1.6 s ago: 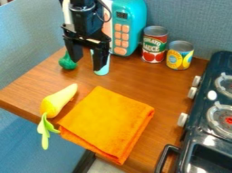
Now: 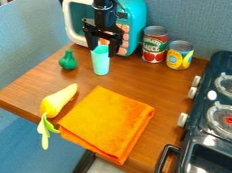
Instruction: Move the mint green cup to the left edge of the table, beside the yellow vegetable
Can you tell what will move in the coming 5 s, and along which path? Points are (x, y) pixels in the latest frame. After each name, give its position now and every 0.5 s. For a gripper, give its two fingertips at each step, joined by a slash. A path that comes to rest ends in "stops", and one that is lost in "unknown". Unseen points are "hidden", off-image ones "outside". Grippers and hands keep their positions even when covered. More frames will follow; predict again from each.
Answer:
mint green cup: (100, 60) (100, 60) (100, 60) (100, 60) (96, 59) (90, 60) (82, 58) (66, 59) (44, 71) (27, 81) (28, 84)
black robot gripper: (92, 50)/(111, 57) (95, 49)/(114, 55) (96, 52)/(114, 58) (97, 56)/(114, 62) (96, 58)/(105, 62) (94, 59)/(97, 61) (87, 57)/(90, 59) (71, 58)/(75, 60) (49, 69)/(53, 71) (30, 78)/(35, 79) (26, 75)/(37, 78)

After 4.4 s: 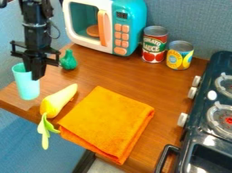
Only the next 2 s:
mint green cup: (26, 81) (28, 83) (29, 86) (29, 88) (29, 88)
black robot gripper: (31, 78)/(35, 80) (27, 76)/(36, 78) (24, 73)/(37, 76) (25, 68)/(43, 73) (44, 55)/(64, 59)

